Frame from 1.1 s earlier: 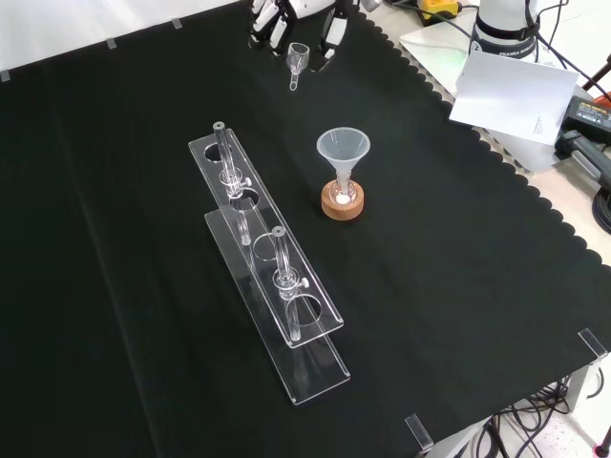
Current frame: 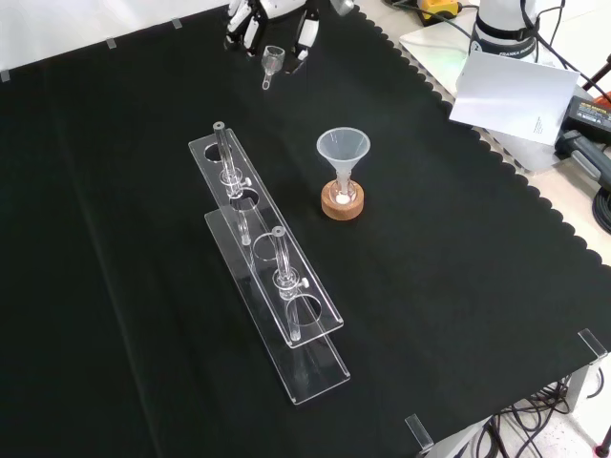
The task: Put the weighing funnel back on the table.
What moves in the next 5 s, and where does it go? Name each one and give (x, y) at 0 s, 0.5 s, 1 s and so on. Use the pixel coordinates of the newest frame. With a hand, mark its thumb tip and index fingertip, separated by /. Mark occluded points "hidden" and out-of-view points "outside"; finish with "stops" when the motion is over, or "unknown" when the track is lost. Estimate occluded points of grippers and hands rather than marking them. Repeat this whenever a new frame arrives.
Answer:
clear glass weighing funnel: (272, 65) (252, 84) (225, 107) (219, 125) (213, 143) (211, 151) (209, 156) (208, 159) stops
white five-fingered robot hand: (288, 73)/(252, 55) (268, 90)/(232, 76) (243, 113)/(205, 102) (237, 128)/(198, 119) (231, 144)/(191, 136) (229, 150)/(189, 144) (227, 153)/(188, 150) (226, 156)/(187, 155) (228, 156)/(189, 156) (229, 156)/(190, 157) (232, 150)/(187, 149)

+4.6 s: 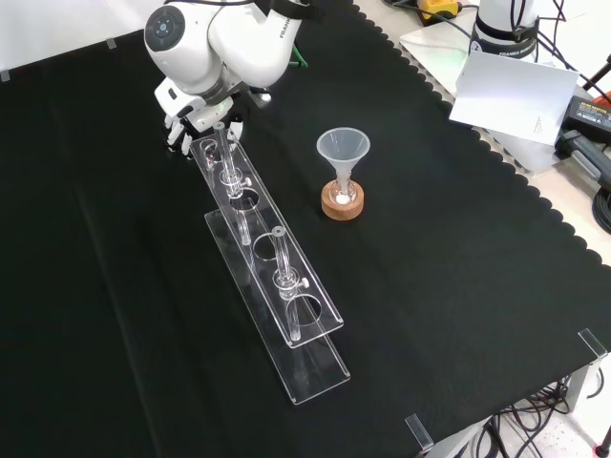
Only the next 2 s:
white five-fingered robot hand: (229, 156)/(190, 157) (233, 148)/(186, 147) (237, 141)/(182, 136) (243, 131)/(181, 123) (258, 115)/(193, 104)

